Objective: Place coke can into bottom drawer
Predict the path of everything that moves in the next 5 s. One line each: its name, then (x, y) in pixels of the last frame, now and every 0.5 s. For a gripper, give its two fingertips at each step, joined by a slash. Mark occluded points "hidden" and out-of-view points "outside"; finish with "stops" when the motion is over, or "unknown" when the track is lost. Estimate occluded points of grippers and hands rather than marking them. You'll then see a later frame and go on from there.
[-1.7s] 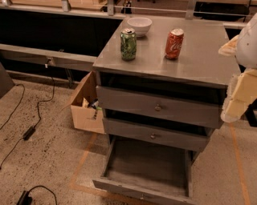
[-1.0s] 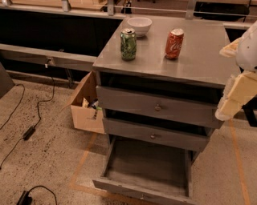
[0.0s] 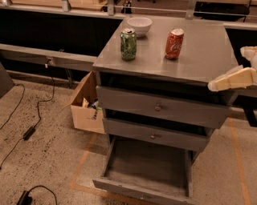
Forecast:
robot gripper: (210, 86)/(242, 50) (207, 80)/(242, 47) (203, 74)/(243, 44) (197, 70)/(240, 43) (188, 69)/(229, 46) (179, 67)/(218, 47) (171, 61)/(209, 42) (168, 56)/(204, 36) (168, 52)/(198, 35) (169, 48)/(190, 35) (173, 44)/(182, 36)

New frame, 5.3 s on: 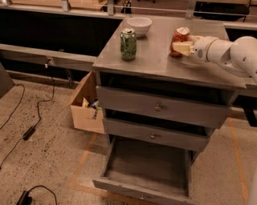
red coke can: (179, 42) (184, 46) (185, 49) (183, 51) (177, 59) (171, 68) (168, 77) (163, 95) (160, 104) (156, 116) (151, 132)
robot gripper: (174, 46)/(183, 37) (178, 50)/(188, 41) (179, 53)/(189, 44) (177, 56)/(188, 46) (173, 64)/(183, 54) (167, 74)/(177, 62) (164, 84)/(174, 71) (160, 102)/(169, 88) (157, 113)/(166, 98) (153, 125)/(162, 109) (149, 141)/(156, 124)

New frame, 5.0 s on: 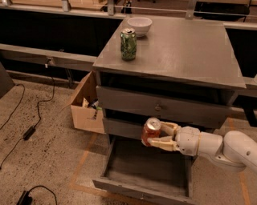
red coke can: (151, 132) (148, 145) (147, 152) (148, 156) (149, 162) (149, 165) (147, 166) (145, 166) (144, 165) (143, 166) (140, 168)
robot gripper: (149, 141)/(156, 124) (147, 154)/(152, 137) (146, 160)/(150, 143) (146, 165)/(151, 148) (148, 170)/(152, 154) (148, 173)/(151, 158) (146, 173)/(150, 159) (144, 172)/(148, 159) (143, 171)/(147, 159) (142, 172)/(147, 160) (143, 174)/(149, 160)

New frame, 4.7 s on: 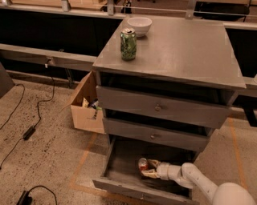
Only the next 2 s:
red coke can: (143, 167) (139, 169) (135, 171) (132, 172) (131, 171)
robot gripper: (142, 173)/(147, 161) (144, 175)/(151, 160) (145, 177)/(154, 159) (149, 176)/(157, 160) (158, 168)/(159, 165)

